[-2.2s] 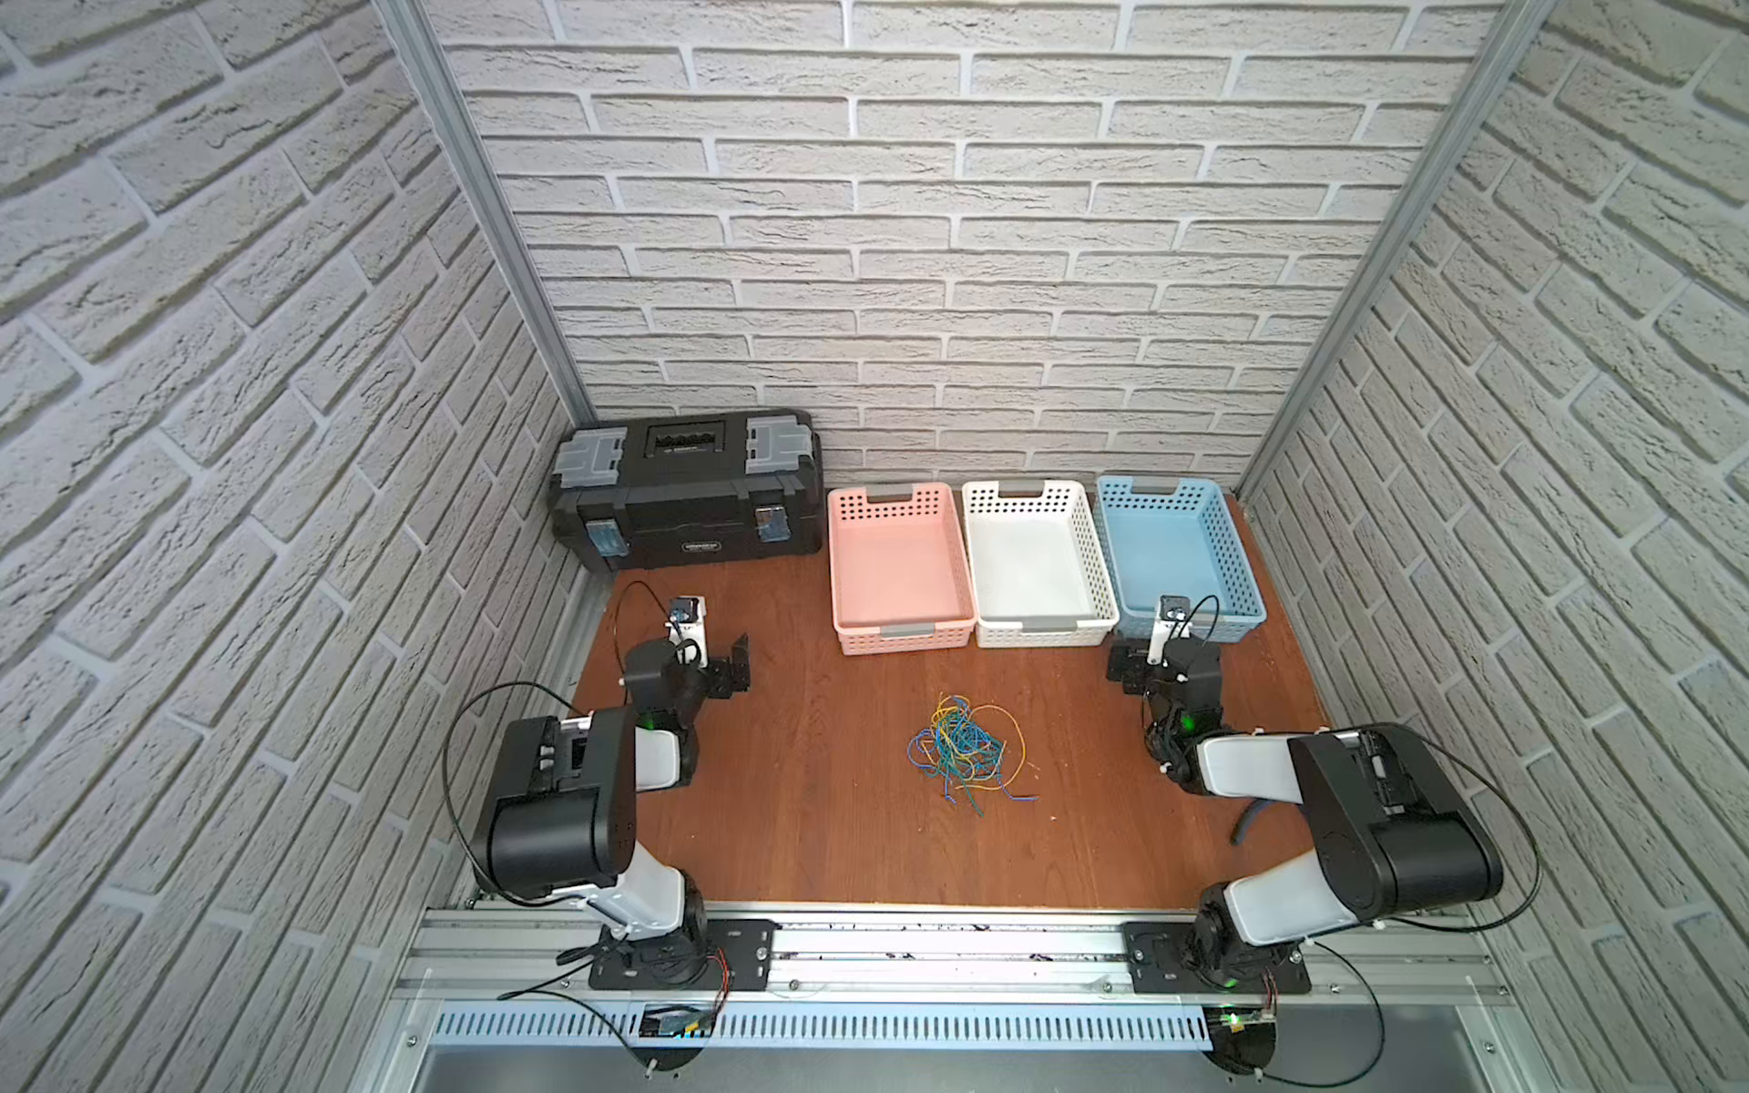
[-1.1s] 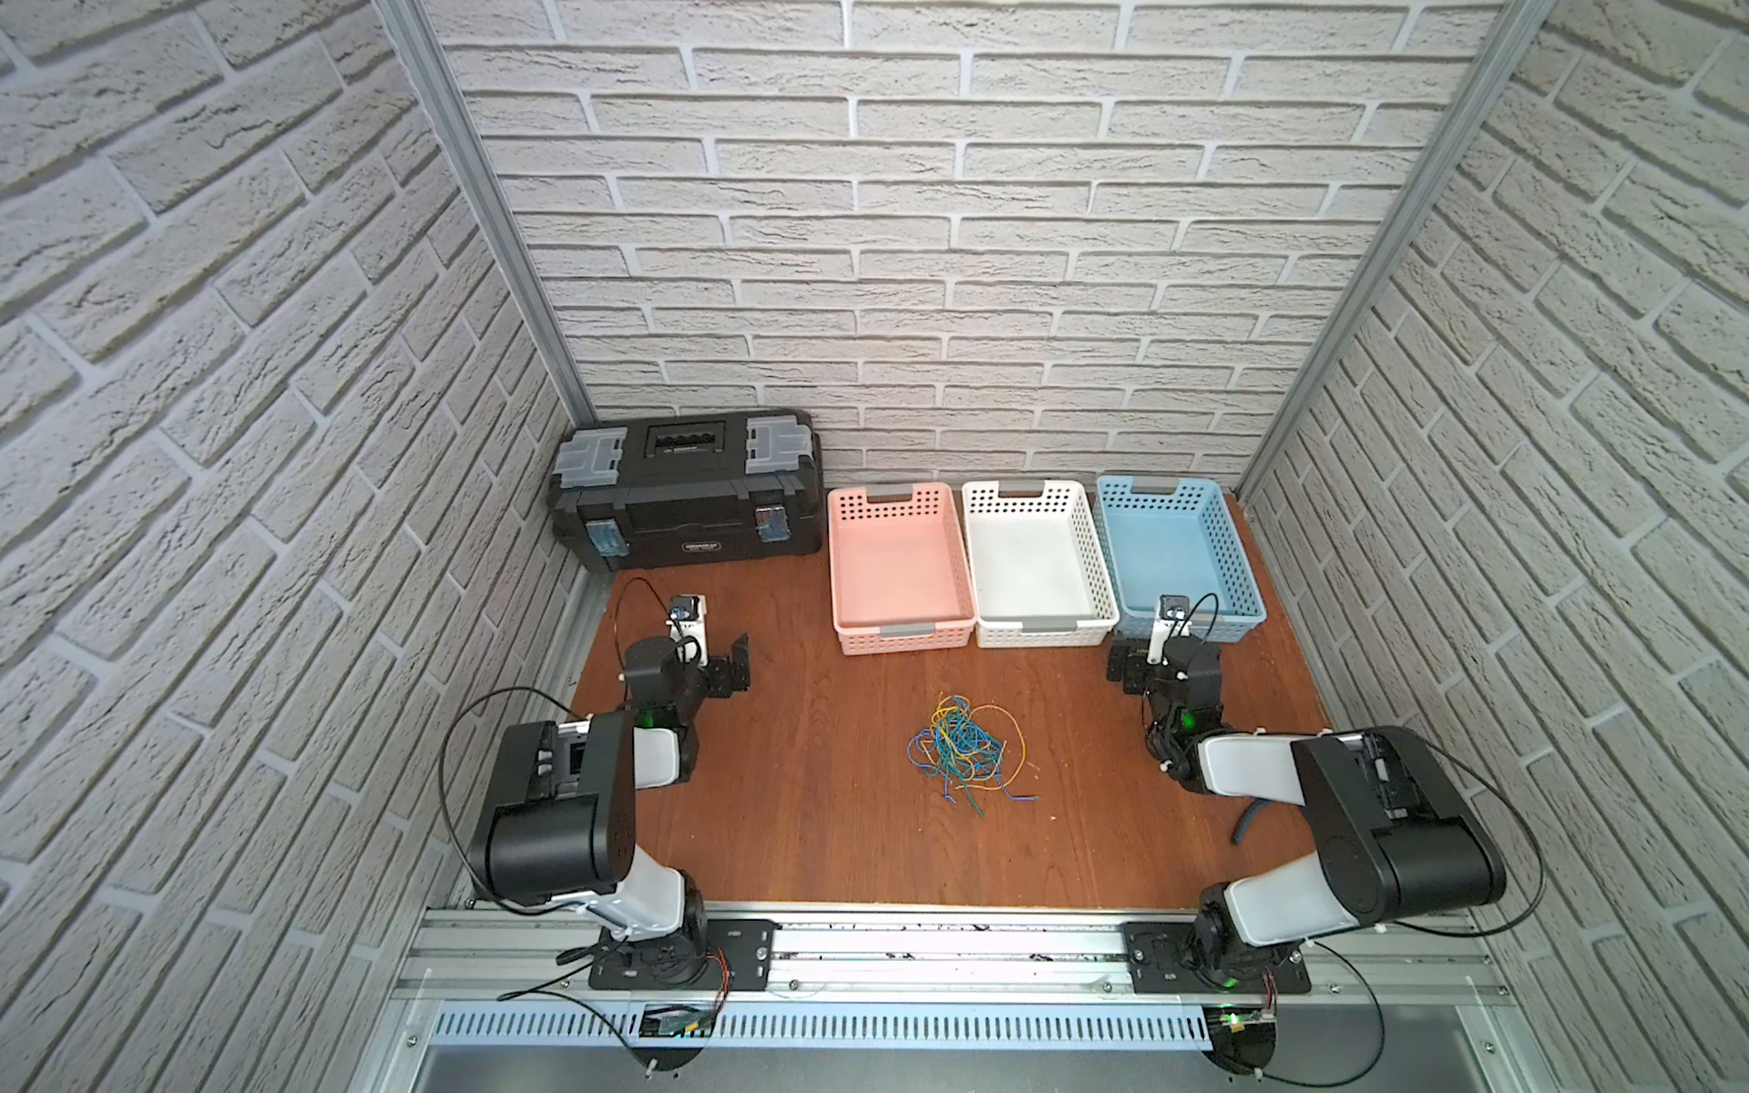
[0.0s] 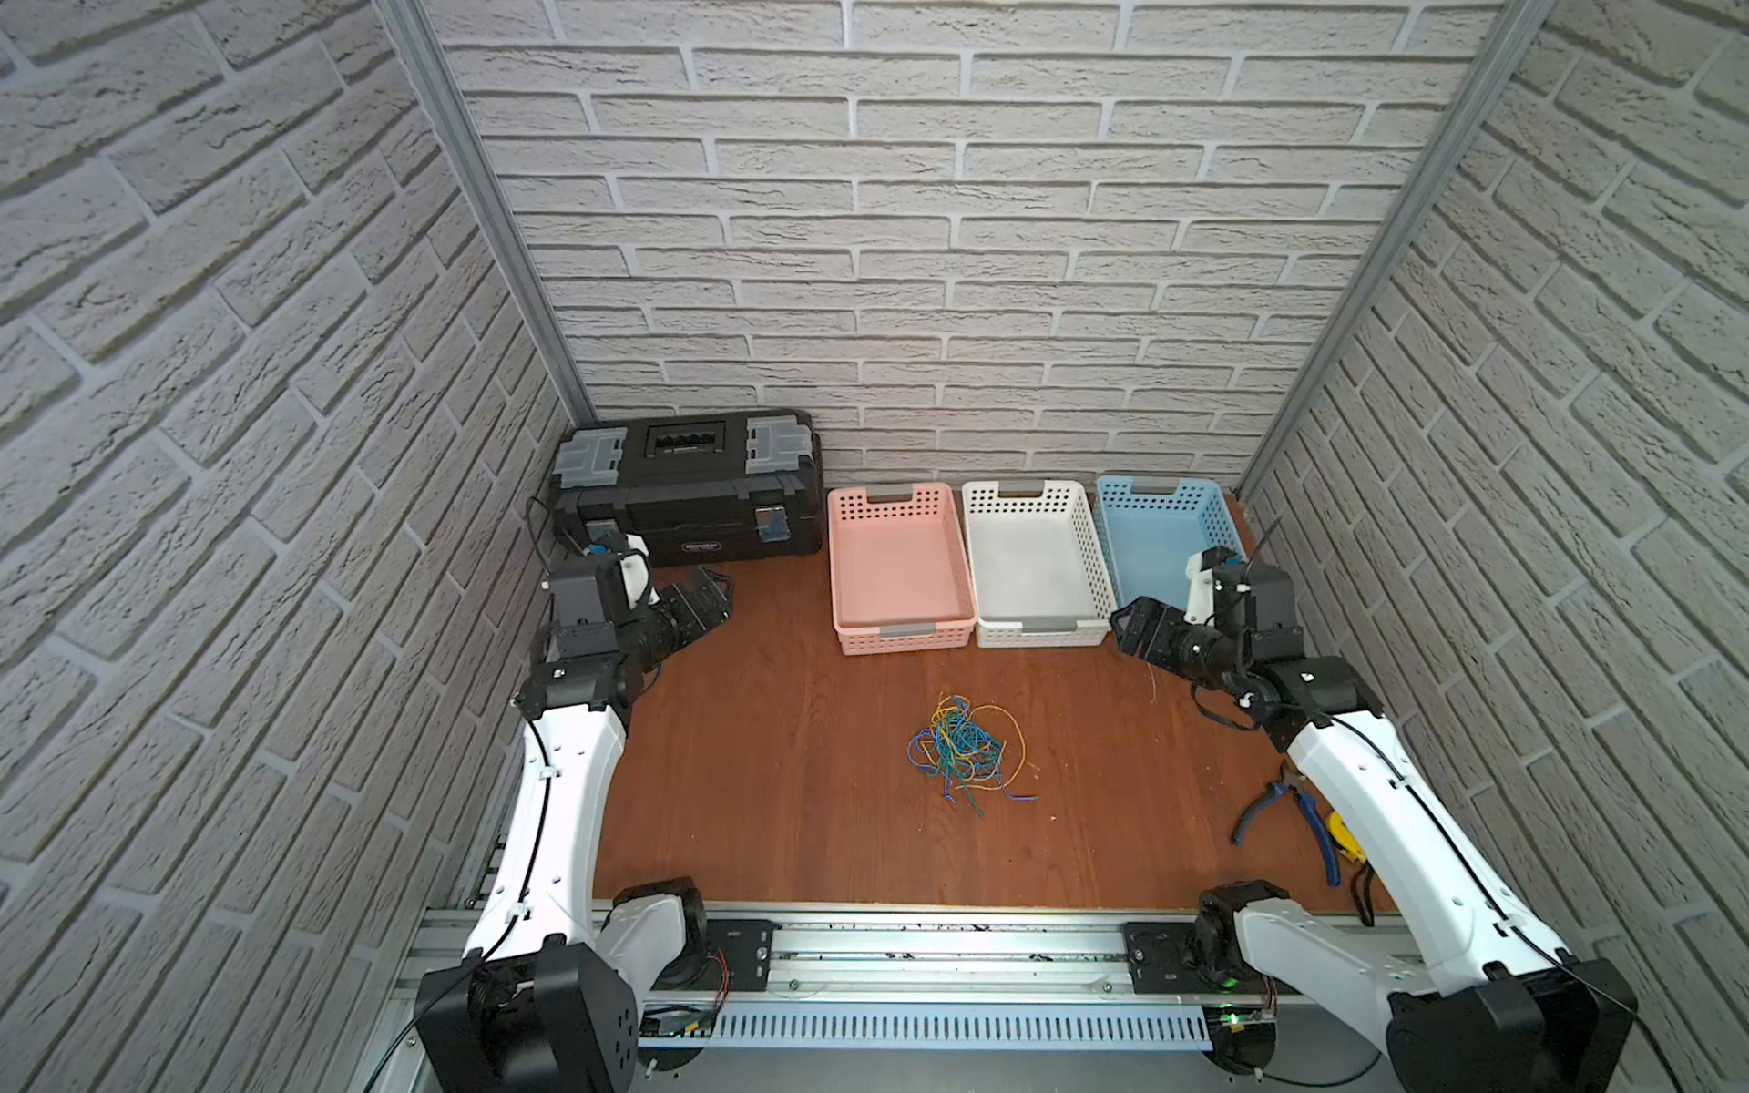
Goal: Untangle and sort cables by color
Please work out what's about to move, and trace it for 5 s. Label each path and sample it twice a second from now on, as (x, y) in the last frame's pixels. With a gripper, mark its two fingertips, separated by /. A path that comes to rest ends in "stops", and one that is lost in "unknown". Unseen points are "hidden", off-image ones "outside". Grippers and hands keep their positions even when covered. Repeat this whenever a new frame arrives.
blue cable: (965, 749) (965, 749) (965, 749) (965, 749) (967, 747) (973, 737) (979, 721) (985, 707) (986, 705) (967, 721) (970, 721)
robot's left gripper: (681, 616)/(733, 582) (833, 692)/(871, 692) (875, 700)/(903, 704) (886, 705)/(909, 713) (916, 723)/(941, 736) (937, 722)/(938, 723) (914, 726)/(915, 727) (902, 724)/(903, 725) (896, 719)/(906, 723) (906, 702)/(923, 718) (919, 711)/(945, 732)
robot's right gripper: (1112, 618)/(1164, 641) (1008, 717)/(1044, 719) (965, 713)/(988, 712) (949, 708)/(968, 709) (957, 698)/(958, 698) (963, 681)/(964, 681) (1009, 645)/(1010, 645) (1067, 621)/(1069, 621) (1029, 633)/(1029, 633) (999, 629)/(1000, 629) (997, 631)/(998, 631)

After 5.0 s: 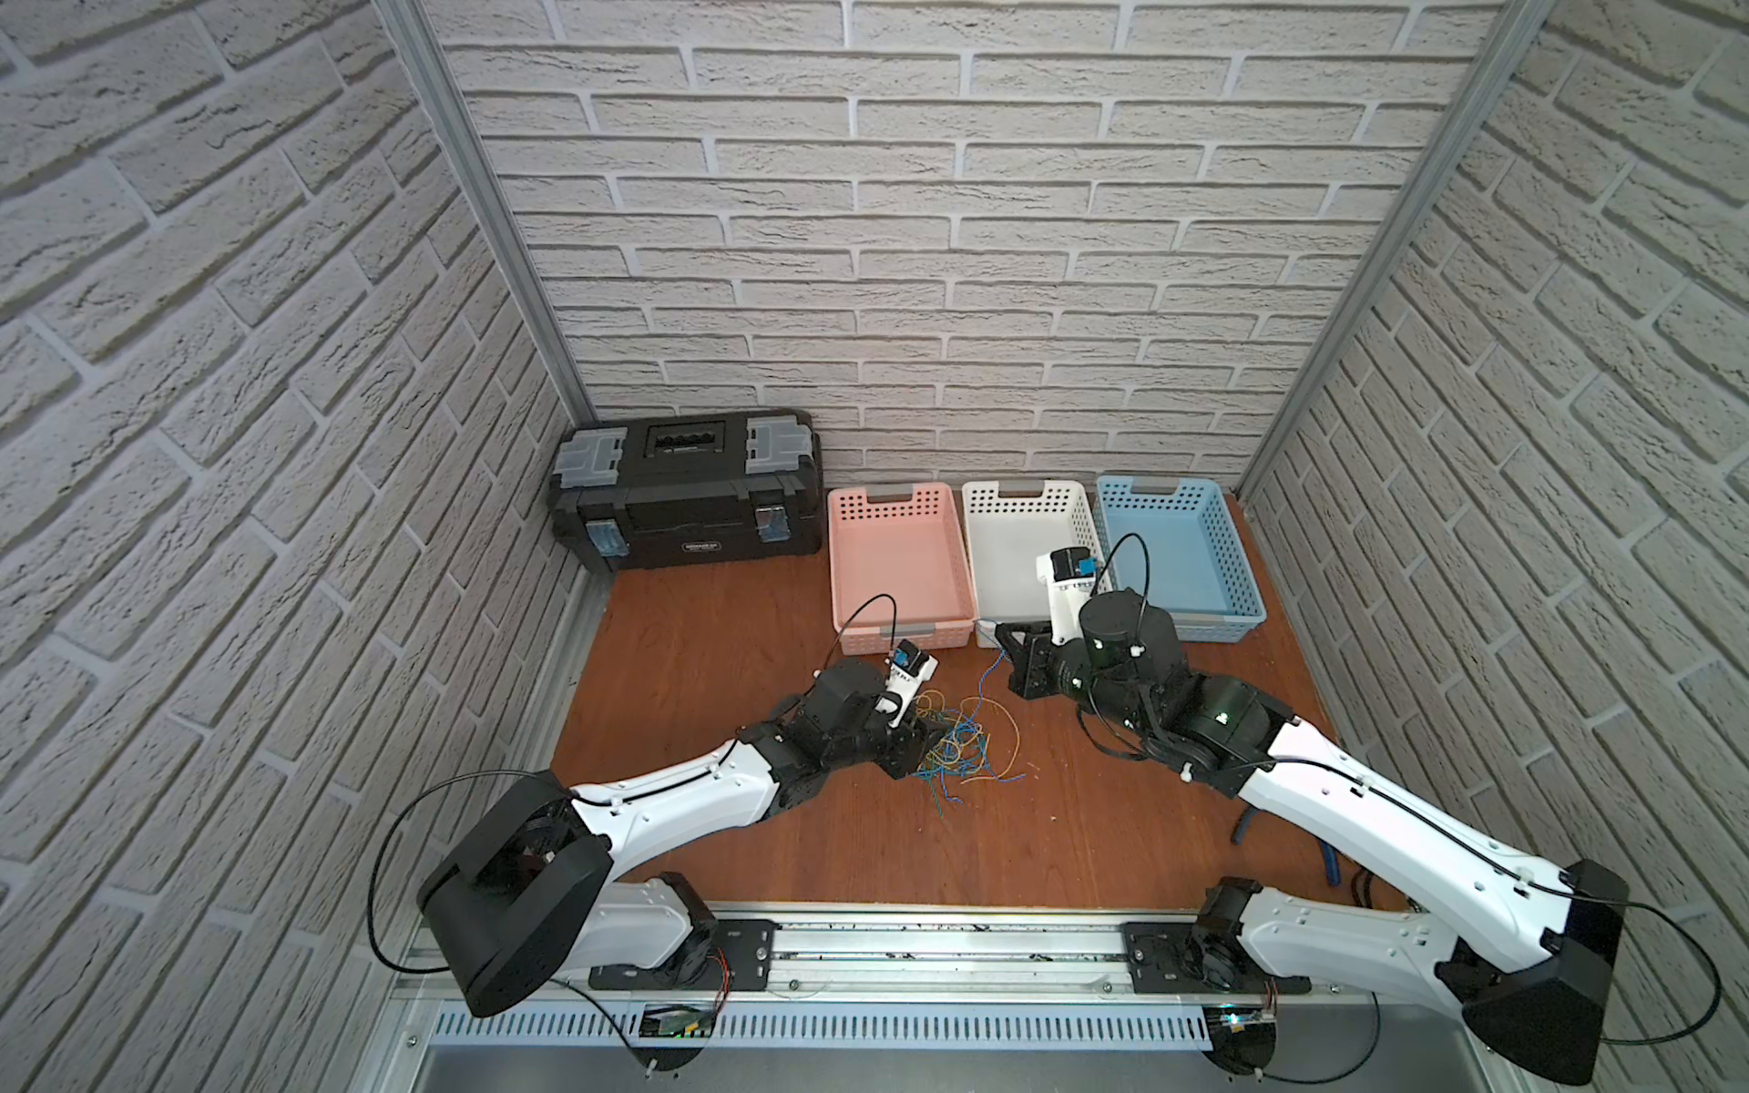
blue cable: (970, 721) (982, 711) (993, 701) (1002, 693) (1008, 686) (1008, 685) (1011, 701) (1017, 714) (1024, 715) (1039, 710) (1078, 688)
yellow cable: (984, 738) (987, 728) (991, 717) (991, 711) stops
robot's left gripper: (919, 711)/(945, 732) (920, 725)/(936, 734) (931, 709)/(934, 711) (909, 713)/(920, 718) (895, 717)/(899, 719) (908, 710)/(934, 727) (928, 703)/(943, 727) (948, 705)/(953, 730) (951, 704)/(954, 733) (938, 724)/(938, 726) (924, 723)/(925, 724)
robot's right gripper: (997, 631)/(998, 631) (1004, 674)/(1005, 674) (1046, 654)/(1047, 654) (1042, 649)/(1043, 649) (1062, 637)/(1063, 637) (1042, 622)/(1043, 622) (1047, 640)/(1048, 640) (1066, 684)/(1067, 683) (1078, 682)/(1079, 682) (1093, 679)/(1094, 678) (1186, 635)/(1188, 635)

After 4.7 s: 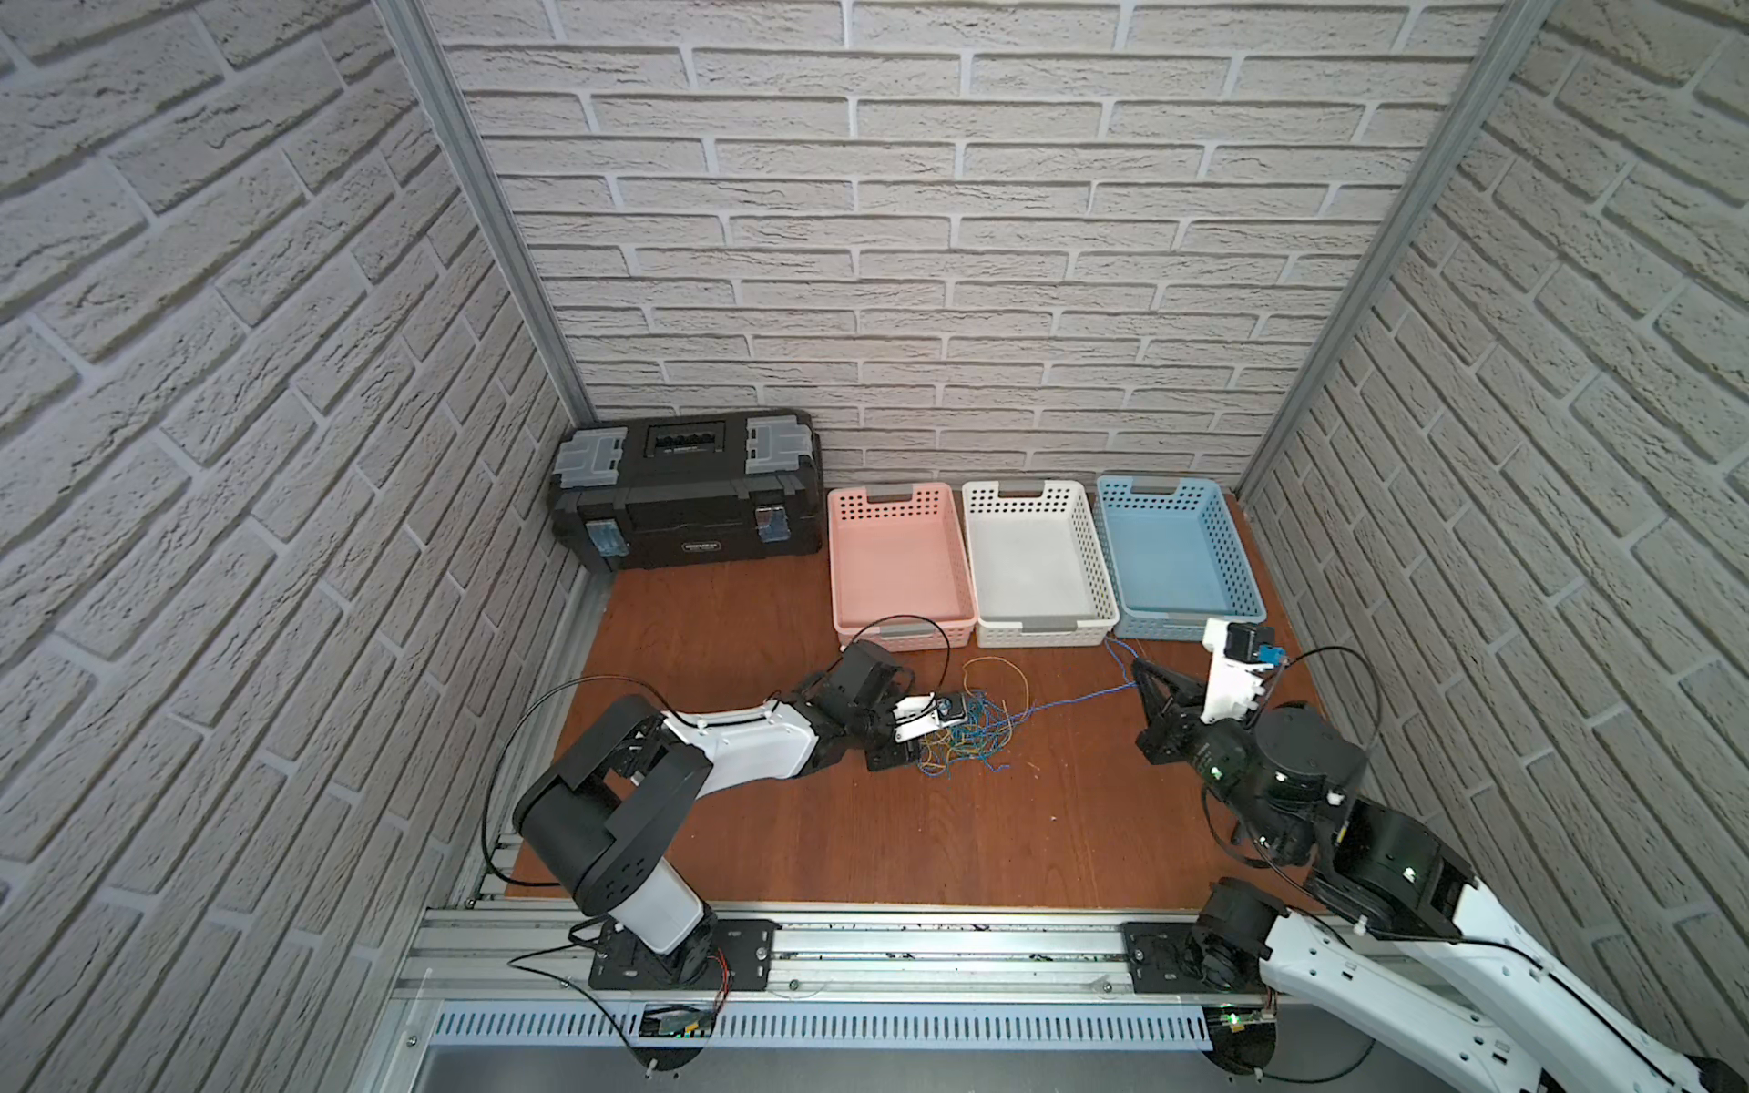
blue cable: (1055, 702) (1094, 679) (1165, 586) (1189, 507) (1141, 512) hidden hidden hidden hidden hidden (1163, 475)
robot's left gripper: (926, 728)/(927, 729) (923, 722)/(923, 723) (923, 721)/(923, 722) (920, 719)/(920, 720) (925, 695)/(935, 722) (919, 638)/(954, 698) (857, 609)/(916, 647) (811, 613)/(878, 633) stops
robot's right gripper: (1133, 663)/(1134, 663) (1208, 608)/(1209, 608) (1254, 505)/(1256, 505) (1293, 367)/(1294, 367) (1171, 439)/(1173, 439) (1231, 396)/(1232, 396) (1233, 405)/(1235, 406) (1185, 485)/(1186, 485) (1175, 512)/(1176, 512) (1145, 469)/(1146, 469) (1155, 282)/(1156, 282)

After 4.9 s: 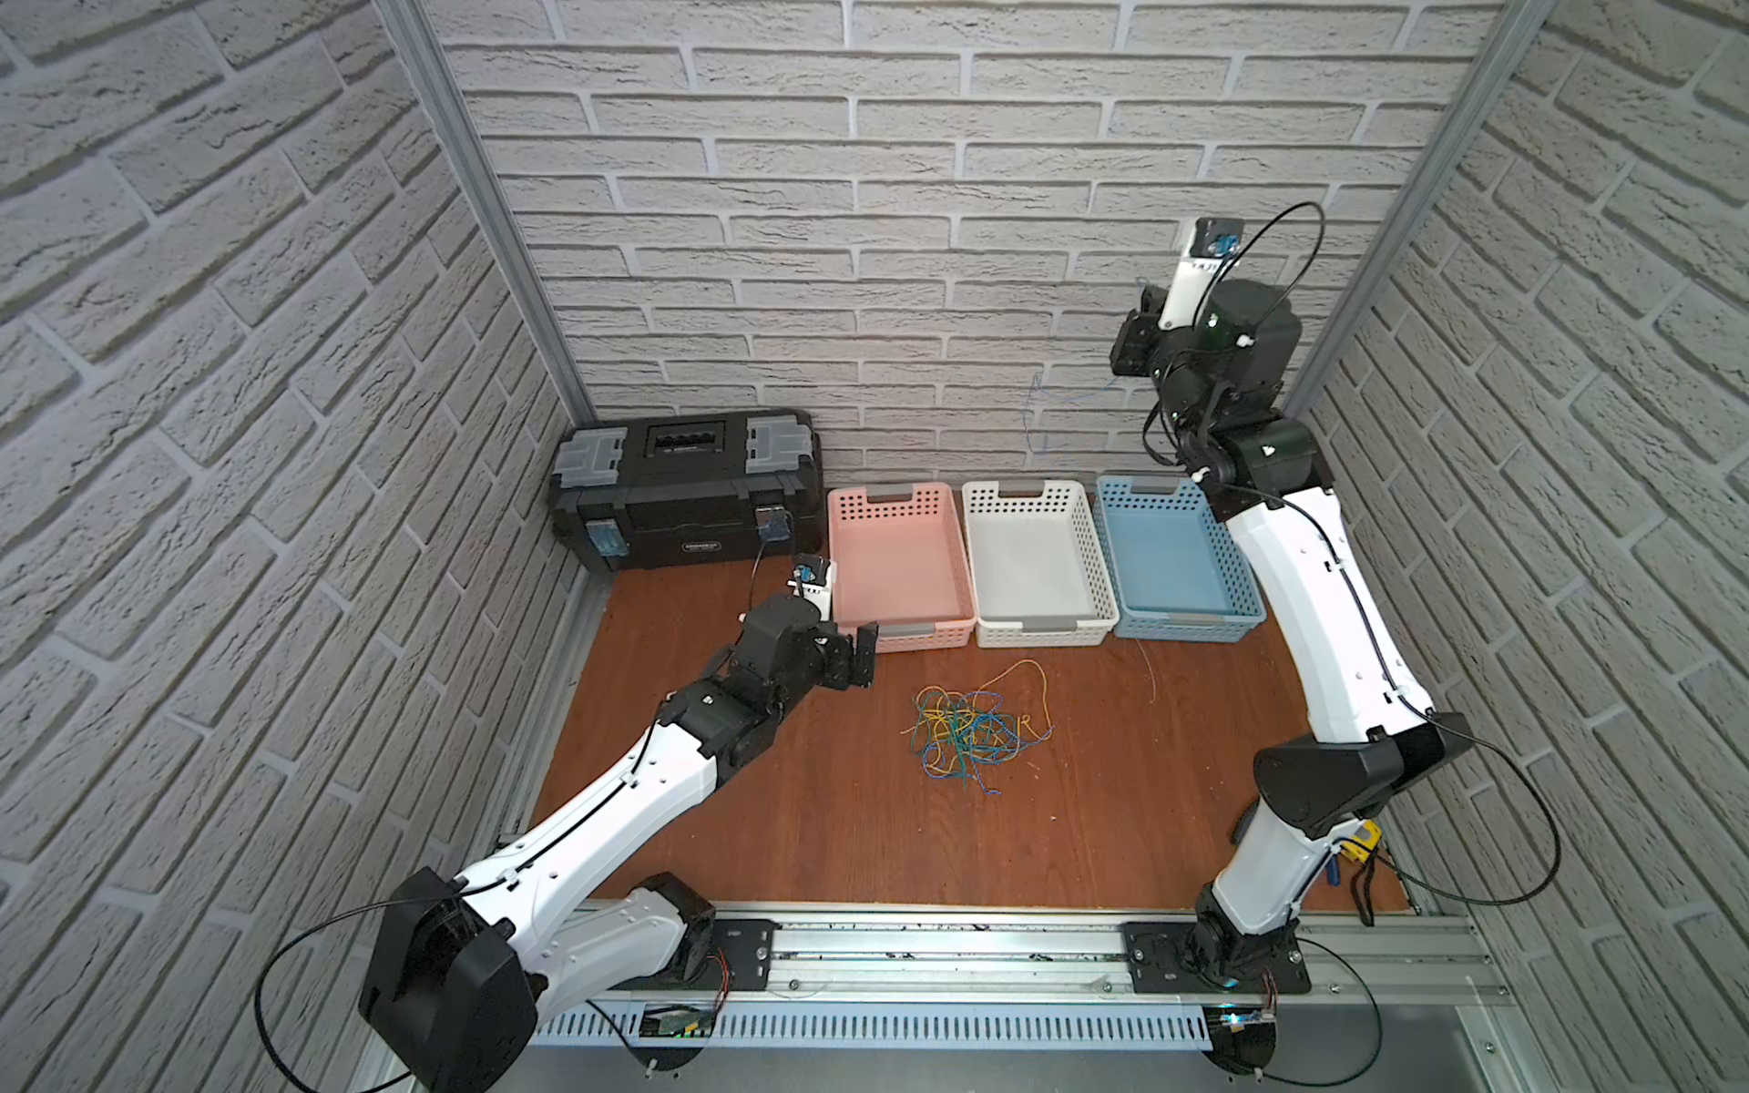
blue cable: (1181, 465) (1093, 516) (1020, 562) (1013, 581) stops
yellow cable: (1014, 700) (1014, 700) (1014, 700) (1014, 700) (1014, 700) (1019, 700) (1025, 698) (1051, 667) (1110, 608) (1133, 559) hidden
robot's left gripper: (805, 615)/(873, 627) (795, 618)/(864, 630) (799, 631)/(867, 641) (857, 662)/(889, 671) (931, 713)/(956, 725) (937, 699)/(975, 718) (933, 708)/(965, 724) (915, 720)/(937, 730) (910, 718)/(931, 728) (909, 715)/(931, 724) (923, 693)/(950, 704)
robot's right gripper: (1149, 294)/(1150, 294) (1087, 397)/(1089, 397) (1034, 515)/(1042, 515) (1035, 558)/(1072, 559) (1044, 702)/(1065, 701) (1033, 675)/(1056, 675) (1041, 680)/(1044, 680) (1089, 632)/(1090, 632) (1146, 581)/(1147, 581) (1182, 530)/(1183, 530) (1161, 520)/(1161, 520)

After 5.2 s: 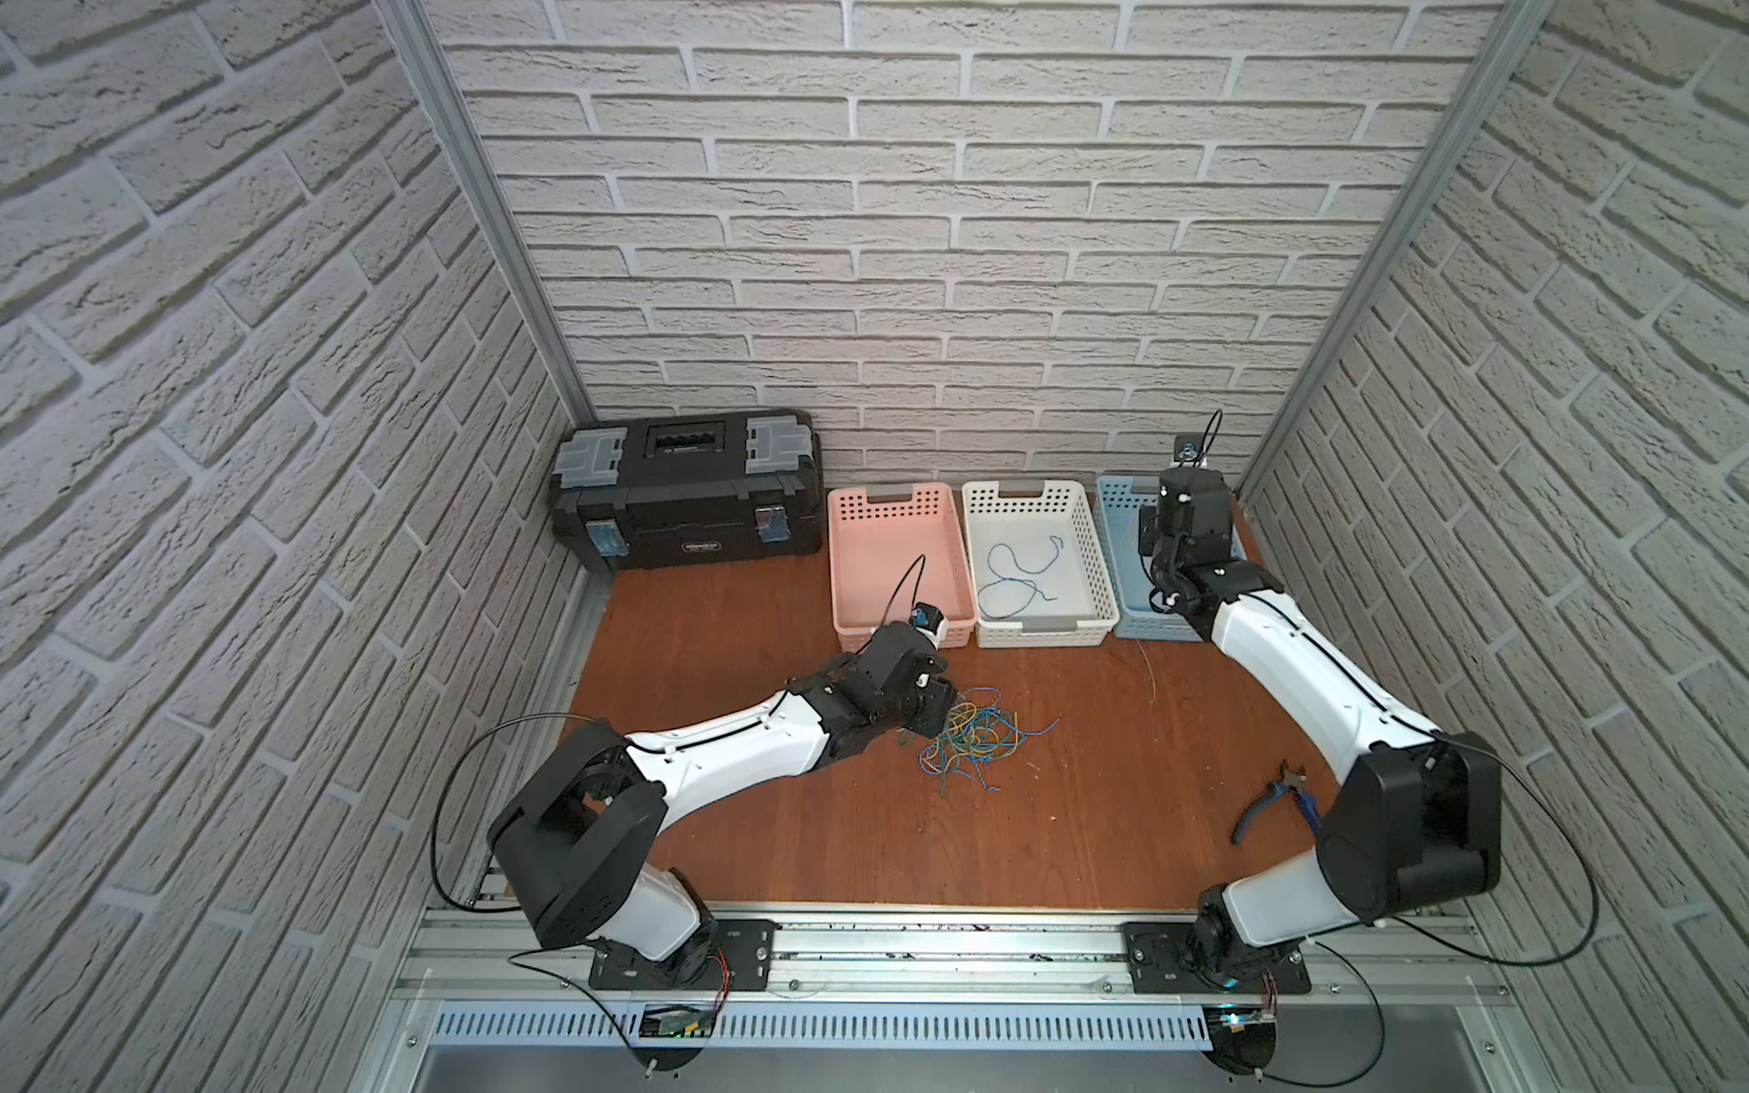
green cable: (954, 732) (951, 730) (943, 727) (943, 727) (943, 727) (943, 727) (908, 690) (872, 654) (834, 587) (874, 557) (924, 549)
robot's left gripper: (923, 682)/(953, 693) (896, 664)/(933, 676) (854, 664)/(891, 674) (879, 689)/(898, 697) (893, 725)/(914, 736) (909, 723)/(911, 724) (905, 716)/(906, 717) (865, 671)/(866, 672) (803, 611)/(805, 611) (847, 569)/(849, 569) (892, 540)/(894, 540)
robot's right gripper: (1188, 504)/(1189, 504) (1189, 504)/(1192, 504) (1164, 530)/(1186, 534) (1065, 593)/(1089, 598) (975, 698)/(1001, 701) (953, 707)/(980, 711) (972, 720)/(973, 720) (989, 727)/(990, 728) (989, 730)/(991, 730) (965, 712)/(985, 712) (997, 697)/(1025, 695)

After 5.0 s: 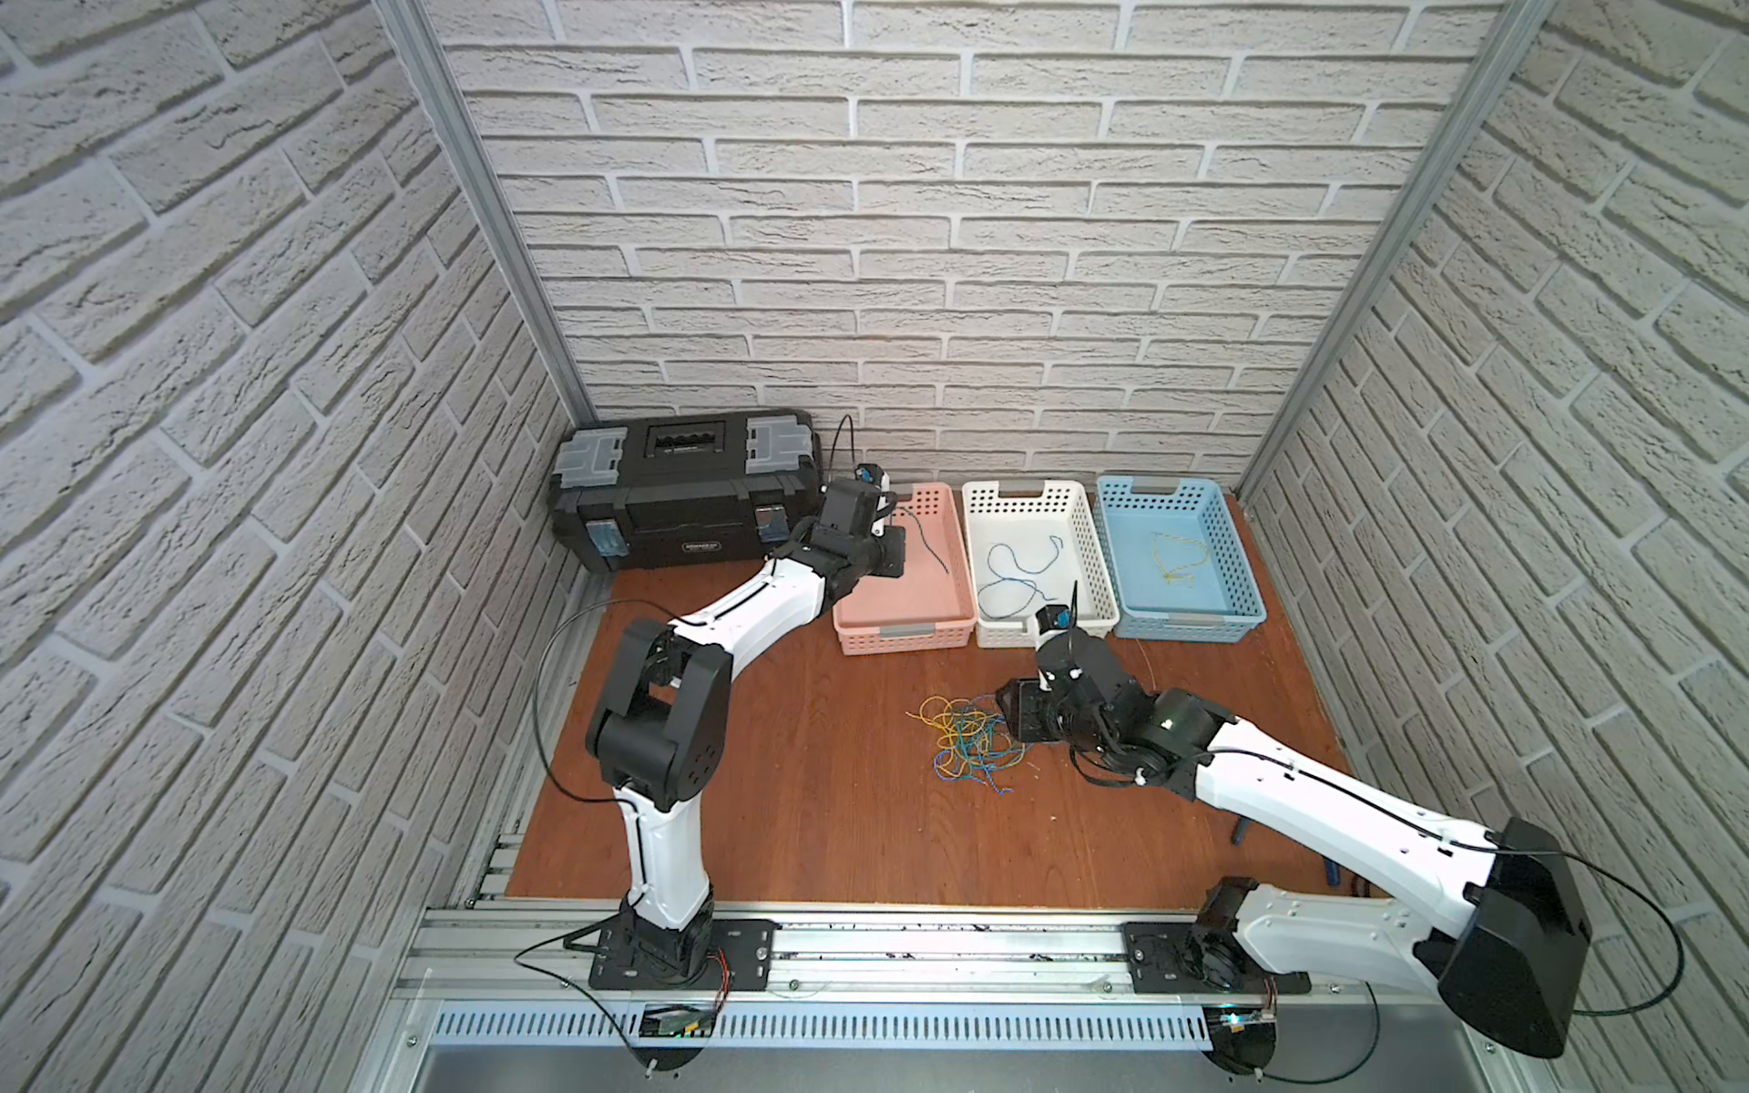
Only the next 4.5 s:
robot's left gripper: (893, 540)/(894, 540) (883, 565)/(909, 568) (884, 593)/(910, 600) (933, 706)/(946, 710) (925, 712)/(936, 714) (910, 728)/(923, 733) (928, 718)/(948, 740) (936, 742)/(937, 743) (937, 742)/(937, 742) (928, 727)/(937, 737)
robot's right gripper: (997, 697)/(1025, 695) (1018, 701)/(1047, 700) (1018, 719)/(1045, 717) (997, 734)/(1016, 734) (952, 746)/(970, 741) (960, 750)/(961, 749) (961, 750)/(962, 749) (957, 722)/(962, 721) (977, 693)/(978, 693) (940, 732)/(956, 728)

